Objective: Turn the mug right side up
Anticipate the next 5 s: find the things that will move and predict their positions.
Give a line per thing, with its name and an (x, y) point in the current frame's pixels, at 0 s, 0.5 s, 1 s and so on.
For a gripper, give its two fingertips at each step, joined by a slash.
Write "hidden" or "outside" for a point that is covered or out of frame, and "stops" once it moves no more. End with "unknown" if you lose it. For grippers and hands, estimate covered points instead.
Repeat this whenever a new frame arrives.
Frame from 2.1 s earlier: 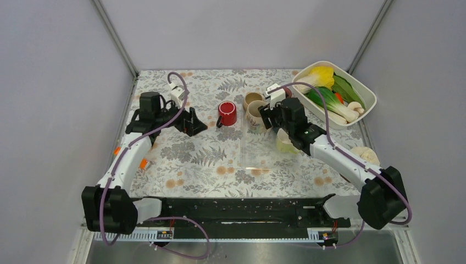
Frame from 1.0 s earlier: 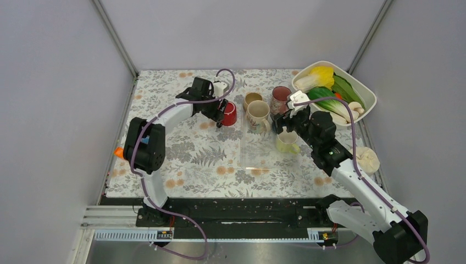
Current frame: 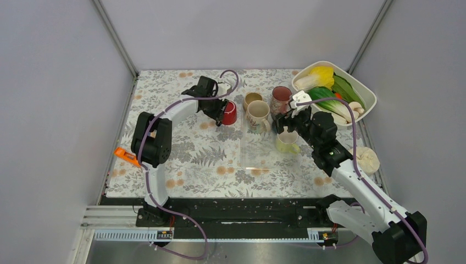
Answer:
red mug: (228, 113) (229, 112) (227, 95) (215, 55) (231, 72) (232, 76) (237, 79) (241, 81) (242, 81) (243, 80) (248, 78)
robot's left gripper: (217, 115)/(223, 119) (220, 117)/(222, 118) (219, 111)/(220, 111) (211, 67)/(212, 67) (228, 85)/(228, 84) (230, 88)/(230, 88) (235, 91)/(234, 91) (239, 94)/(239, 94) (239, 95)/(239, 95) (241, 94)/(241, 94) (246, 95)/(246, 95)
robot's right gripper: (272, 114)/(290, 103) (273, 113)/(291, 102) (269, 116)/(286, 105) (253, 96)/(265, 90) (246, 97)/(251, 97) (244, 95)/(246, 94) (241, 96)/(243, 96) (241, 96)/(242, 96) (242, 95)/(242, 96) (244, 94)/(244, 95) (249, 93)/(249, 94)

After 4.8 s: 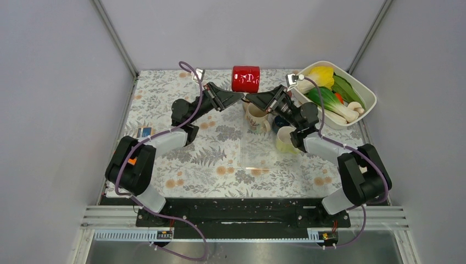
red mug: (245, 79) (253, 74) (259, 79) (265, 121) (262, 140) (259, 146) stops
robot's left gripper: (245, 95)/(245, 95) (256, 105)/(254, 109) (226, 87)/(227, 92) (172, 92)/(187, 97) (158, 112)/(176, 114) (158, 114)/(176, 117) (158, 114)/(177, 118) (158, 114)/(177, 118) (154, 113)/(175, 118) (152, 113)/(174, 124) (151, 120)/(173, 130)
robot's right gripper: (247, 93)/(247, 94) (258, 87)/(258, 87) (266, 93)/(268, 92) (275, 133)/(277, 130) (271, 155)/(273, 153) (267, 152)/(269, 150) (266, 154)/(268, 151) (264, 152)/(267, 148) (265, 149)/(274, 133) (308, 124)/(336, 110) (344, 123)/(377, 124)

